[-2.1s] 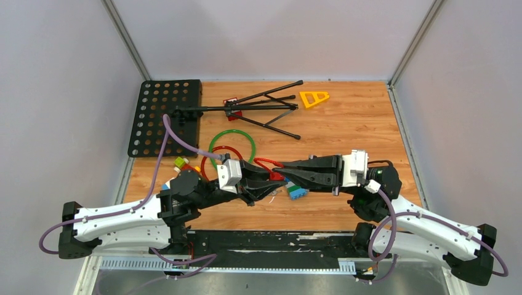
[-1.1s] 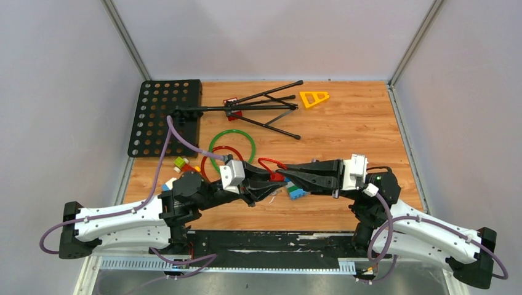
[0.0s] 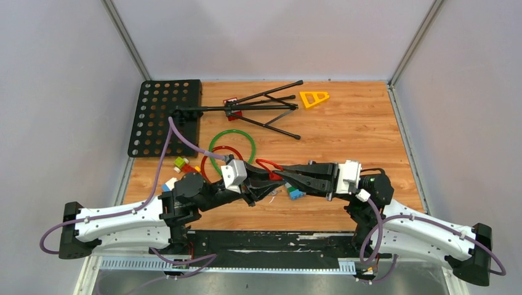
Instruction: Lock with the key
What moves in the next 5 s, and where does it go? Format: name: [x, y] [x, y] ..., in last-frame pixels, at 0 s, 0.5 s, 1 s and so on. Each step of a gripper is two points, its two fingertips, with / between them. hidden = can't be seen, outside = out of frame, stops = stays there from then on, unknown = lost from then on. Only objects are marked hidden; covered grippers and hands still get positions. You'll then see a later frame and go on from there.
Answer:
red cable padlock with key: [271, 169] [271, 171] [272, 174] [271, 174] [269, 174] [262, 177] [264, 178] [266, 175] [252, 164] [202, 134] [218, 158]
robot's left gripper: [283, 175]/[285, 180] [281, 176]/[283, 181] [280, 179]/[282, 184] [278, 179]/[281, 184] [276, 179]/[279, 184] [276, 179]/[278, 184] [276, 181]/[278, 186] [275, 181]/[277, 185] [271, 173]/[274, 178] [233, 134]/[236, 138] [254, 164]/[254, 171]
robot's right gripper: [270, 170]/[271, 168] [271, 175]/[272, 173] [272, 179]/[272, 177] [272, 180]/[272, 178] [271, 180]/[271, 178] [257, 182]/[257, 179] [263, 187]/[264, 185] [269, 180]/[270, 178] [267, 184]/[275, 167] [281, 198]/[287, 178] [281, 200]/[285, 181]

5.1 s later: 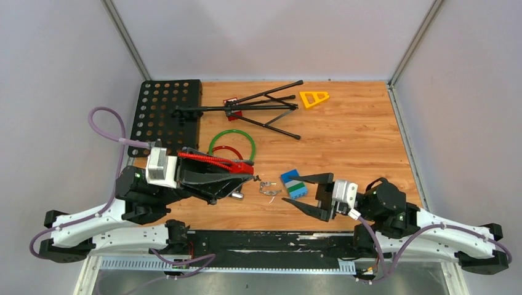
red cable padlock with key: [222, 163] [232, 168] [253, 175] [256, 177] [260, 179] [260, 179] [259, 178] [264, 174] [263, 172] [256, 168] [236, 157]
robot's left gripper: [254, 166]/[254, 173] [260, 163]/[262, 171] [272, 170]/[273, 177] [271, 171]/[273, 178] [274, 174]/[275, 181] [277, 176]/[277, 183] [275, 174]/[276, 180] [272, 174]/[274, 180] [268, 170]/[270, 175] [261, 167]/[263, 173] [259, 170]/[262, 175]
robot's right gripper: [281, 199]/[285, 179] [287, 181]/[292, 163] [263, 183]/[264, 167] [268, 186]/[268, 173] [266, 188]/[267, 172] [267, 181]/[267, 179] [261, 182]/[261, 180] [267, 176]/[268, 174] [263, 175]/[264, 173] [251, 173]/[252, 171] [257, 170]/[258, 169]

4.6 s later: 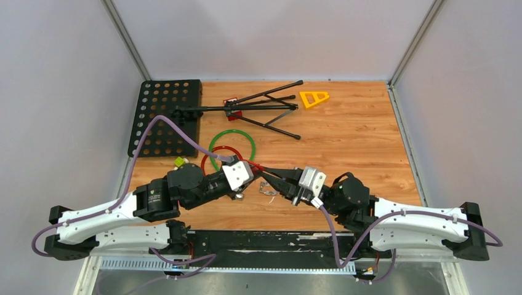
red cable padlock with key: [254, 166] [230, 154] [206, 142] [193, 135] [218, 150] [213, 150] [213, 150] [214, 150] [216, 151] stops
robot's left gripper: [260, 167]/[263, 172] [258, 168]/[261, 172] [240, 139]/[244, 144] [230, 133]/[232, 137] [253, 151]/[254, 157] [249, 150]/[251, 156] [249, 150]/[250, 156] [251, 150]/[252, 157] [253, 152]/[253, 158] stops
robot's right gripper: [251, 173]/[252, 171] [254, 169]/[255, 167] [258, 173]/[267, 154] [256, 171]/[264, 149] [250, 169]/[256, 151] [242, 172]/[247, 158] [243, 166]/[246, 158] [239, 168]/[244, 155] [244, 161]/[244, 159] [243, 163]/[244, 160] [251, 173]/[257, 154]

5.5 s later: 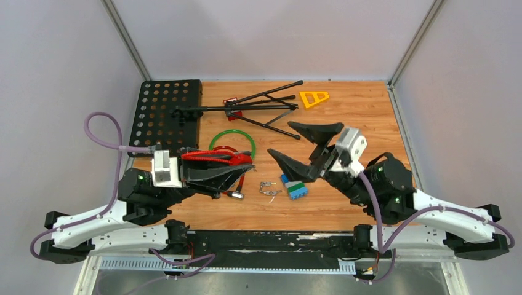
red cable padlock with key: [221, 158] [241, 171] [259, 183] [261, 184] [261, 181] [264, 182] [262, 181] [260, 180] stops
robot's left gripper: [253, 156]/[255, 163] [265, 171]/[265, 178] [282, 188]/[282, 196] [284, 191]/[283, 199] [283, 188]/[282, 196] [287, 190]/[286, 197] [284, 187]/[283, 195] [282, 186]/[282, 193] stops
robot's right gripper: [268, 149]/[287, 123] [285, 160]/[298, 130] [277, 182]/[277, 151] [266, 189]/[265, 169] [265, 182]/[265, 179] [265, 176]/[265, 173] [265, 178]/[265, 175] [263, 182]/[263, 179] [268, 175]/[268, 173] [267, 181]/[267, 179] [264, 181]/[264, 179]

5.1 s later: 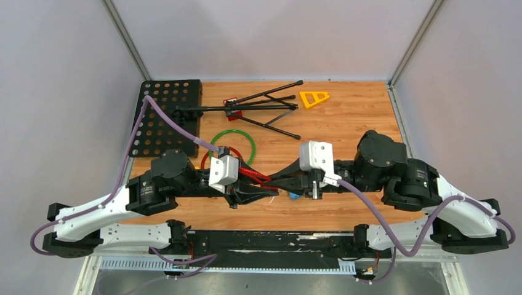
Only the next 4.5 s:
red cable padlock with key: [257, 178] [259, 179] [259, 178] [260, 180] [261, 182] [250, 179] [229, 174] [215, 171] [221, 175] [223, 177]
robot's left gripper: [279, 186]/[279, 193] [276, 185]/[277, 192] [274, 181]/[275, 186] [274, 181]/[275, 187] [273, 183]/[275, 189] [268, 166]/[270, 172] [251, 157]/[252, 164] [248, 174]/[248, 182] [258, 180]/[257, 188] [257, 178]/[256, 187]
robot's right gripper: [262, 181]/[262, 178] [263, 181]/[263, 179] [263, 180]/[264, 178] [263, 184]/[264, 182] [264, 188]/[265, 186] [267, 205]/[271, 181] [263, 186]/[270, 162] [256, 180]/[255, 159] [252, 188]/[248, 169] [249, 185]/[247, 179]

